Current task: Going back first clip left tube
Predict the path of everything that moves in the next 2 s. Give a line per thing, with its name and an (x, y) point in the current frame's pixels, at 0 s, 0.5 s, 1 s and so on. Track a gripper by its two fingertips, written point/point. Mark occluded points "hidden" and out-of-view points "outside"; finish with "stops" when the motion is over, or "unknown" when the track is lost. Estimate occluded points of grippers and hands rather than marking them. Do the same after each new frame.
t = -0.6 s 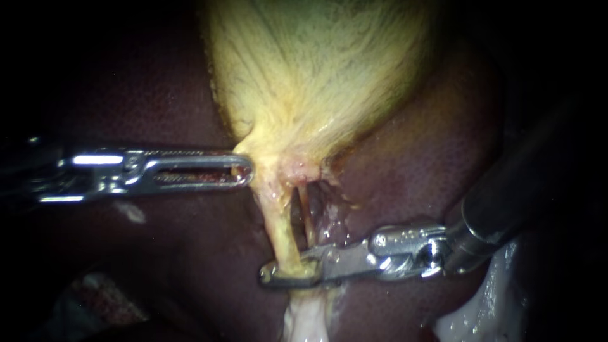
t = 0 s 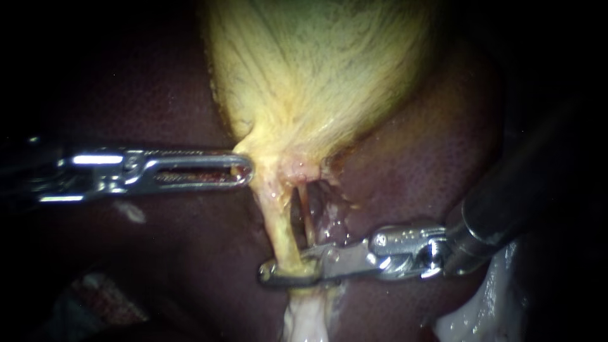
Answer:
translucent surgical clip: (290, 271) (295, 263) (295, 258) stops
right gripper: (263, 268)/(260, 280) (294, 234)/(275, 292) (299, 230)/(290, 286) (325, 221)/(323, 278) (359, 200)/(357, 261)

